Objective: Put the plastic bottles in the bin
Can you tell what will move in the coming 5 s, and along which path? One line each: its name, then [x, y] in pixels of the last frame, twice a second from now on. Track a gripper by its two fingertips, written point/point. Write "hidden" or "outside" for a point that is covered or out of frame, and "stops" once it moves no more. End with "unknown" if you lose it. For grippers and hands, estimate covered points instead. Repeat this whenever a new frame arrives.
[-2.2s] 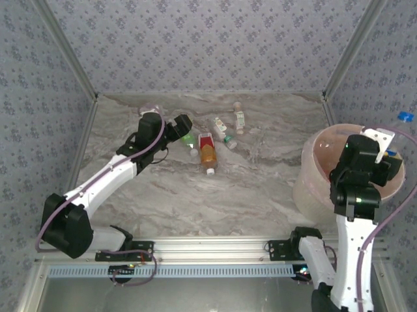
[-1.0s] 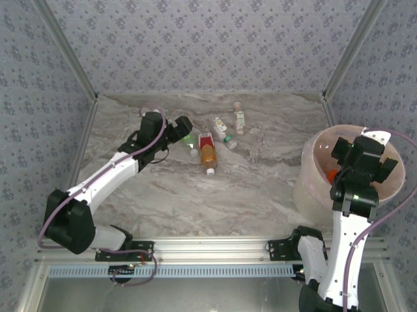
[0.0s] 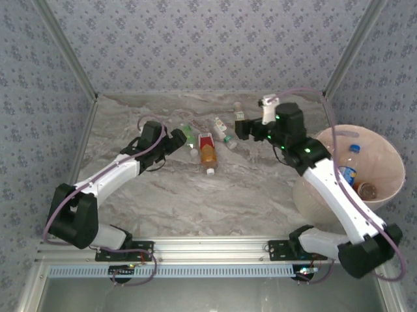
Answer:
amber tea bottle with red label: [208, 153] [208, 153] [208, 153] [208, 153] [214, 152] [221, 145] [234, 130] [259, 128] [287, 143] [316, 159] [334, 167]
robot's left gripper: [165, 150]/[181, 137] [160, 150]/[177, 137] [159, 151]/[176, 138] [159, 152]/[176, 139] [159, 153]/[176, 140] [162, 156]/[179, 144] [166, 155]/[182, 142] [172, 153]/[188, 141] [177, 148]/[193, 136] [180, 146]/[196, 134] [182, 147]/[199, 136]
robot's right gripper: [239, 121]/[263, 116] [205, 140]/[226, 137] [200, 145]/[218, 143] [201, 148]/[220, 146] [205, 151]/[220, 149] [216, 142]/[230, 140] [226, 127]/[241, 123] [264, 110]/[281, 108] [339, 126]/[358, 132] [350, 147]/[376, 156] [345, 141]/[379, 153]

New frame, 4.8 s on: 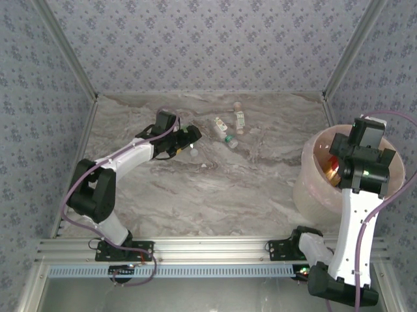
bottle with bright green label: [187, 136] [187, 136] [187, 136] [187, 136] [187, 136] [187, 136] [188, 137] [199, 135] [209, 133] [217, 131] hidden
robot's left gripper: [182, 148]/[198, 136] [183, 146]/[199, 135] [183, 147]/[200, 135] [181, 142]/[199, 132] [181, 144]/[200, 135] [181, 147]/[199, 140] [182, 148]/[194, 145] [197, 129]/[207, 131] [212, 135]/[222, 142] [214, 134]/[223, 142] [211, 128]/[228, 141]
robot's right gripper: [346, 143]/[380, 154] [341, 140]/[375, 151] [326, 135]/[353, 147] [317, 125]/[345, 135] [266, 127]/[286, 123] [237, 133]/[258, 125] [239, 122]/[263, 119] [228, 114]/[249, 116] [212, 114]/[229, 118] [214, 117]/[223, 120] [264, 103]/[277, 105]

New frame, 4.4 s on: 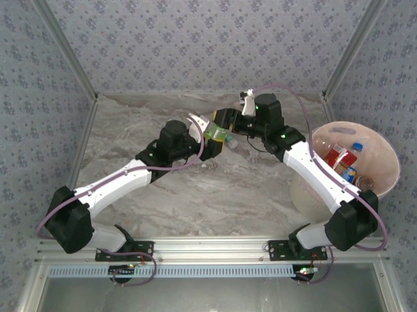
bottle with bright green label: [217, 131] hidden hidden hidden hidden hidden hidden [375, 180] stops
clear bottle with white cap: [239, 118] [239, 118] [239, 118] [239, 118] [239, 118] [239, 118] [239, 118] [239, 118] [239, 118] [239, 118] [244, 111]
robot's left gripper: [214, 134]/[223, 141] [214, 130]/[230, 143] [204, 126]/[223, 136] [205, 127]/[225, 135] [209, 127]/[228, 134] [207, 127]/[227, 133] [186, 131]/[206, 128] [174, 136]/[194, 129] [170, 142]/[190, 135] stops
robot's right gripper: [214, 117]/[223, 120] [244, 109]/[255, 111] [336, 108]/[355, 114] [377, 135]/[397, 144] [378, 153]/[405, 167] [361, 146]/[395, 161] [295, 111]/[327, 114] [241, 111]/[265, 109] [234, 117]/[252, 117] [235, 122]/[249, 123] [240, 114]/[252, 114]

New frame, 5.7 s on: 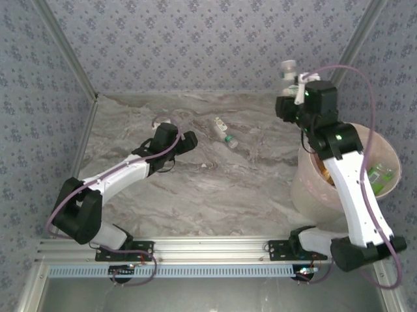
clear bottle with white cap: [290, 90] [343, 123] [340, 152] [334, 168] [334, 172] stops
robot's left gripper: [173, 146]/[192, 138] [176, 145]/[195, 137] [177, 145]/[196, 137] [177, 146]/[196, 137] [177, 146]/[196, 138] [178, 146]/[196, 138] [172, 148]/[191, 139] [157, 152]/[175, 141] [151, 152]/[169, 140] [151, 153]/[169, 141] [156, 153]/[174, 141]
robot's right gripper: [282, 100]/[298, 100] [346, 134]/[366, 139] [330, 158]/[353, 157] [328, 158]/[359, 151] [326, 153]/[357, 149] [314, 130]/[350, 127] [241, 111]/[266, 104] [217, 122]/[237, 116] [211, 128]/[228, 124] [221, 113]/[233, 110] [313, 80]/[332, 79]

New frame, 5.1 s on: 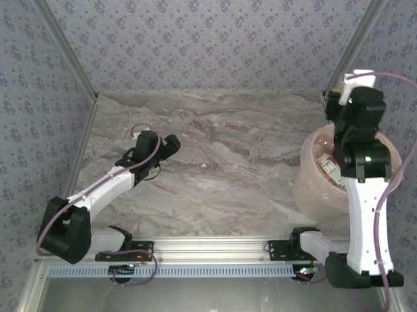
amber tea bottle with red label: [339, 163] [339, 163] [339, 163] [340, 163] [342, 164] [343, 165] [343, 165] [344, 165] [345, 166] [346, 166] [351, 168]
clear bottle with white cap: [335, 172] [335, 172] [335, 172] [336, 172] [341, 175] [343, 177] [343, 177] [345, 177] [349, 179] [350, 179] [356, 181]
clear bottle with teal neck band: hidden hidden hidden hidden hidden hidden hidden hidden [377, 150] [385, 167] [391, 169]
pale pink bin: [347, 171] [347, 171] [347, 171] [348, 171] [352, 172] [354, 173] [354, 173] [354, 173] [354, 173] [354, 173] [359, 174]
robot's left gripper: [157, 153]/[174, 141] [162, 149]/[179, 138] [165, 147]/[182, 136] [165, 148]/[182, 136] [167, 148]/[184, 137] [168, 149]/[185, 138] [168, 149]/[186, 138] [166, 148]/[184, 137] [116, 138]/[137, 125] [99, 162]/[121, 152] [116, 151]/[138, 148]
robot's right gripper: [338, 92]/[359, 94] [370, 132]/[390, 137] [358, 129]/[386, 135] [362, 126]/[388, 133] [347, 125]/[371, 131] [360, 123]/[392, 137] [349, 119]/[379, 131] [311, 112]/[341, 115] [251, 131]/[273, 123] [254, 144]/[274, 139] [263, 144]/[283, 141]

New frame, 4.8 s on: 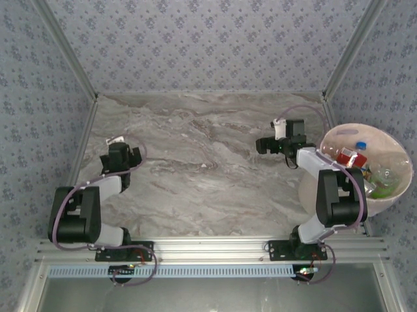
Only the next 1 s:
blue-capped bottle with blue label: [359, 166] [367, 169] [370, 172]
amber tea bottle with red label: [348, 166] [356, 170] [361, 174]
bottle with bright green label: [384, 181] [394, 186] [399, 192]
clear bottle with white cap: [352, 179] [362, 184] [368, 189]
clear bottle with teal neck band: [387, 167] [396, 171] [401, 176]
pale pink bin: [356, 173] [364, 176] [369, 180]
robot's left gripper: [110, 156]/[132, 150] [116, 152]/[138, 148] [116, 150]/[138, 146]
robot's right gripper: [260, 143]/[280, 140] [270, 150]/[290, 149] [274, 149]/[296, 149]

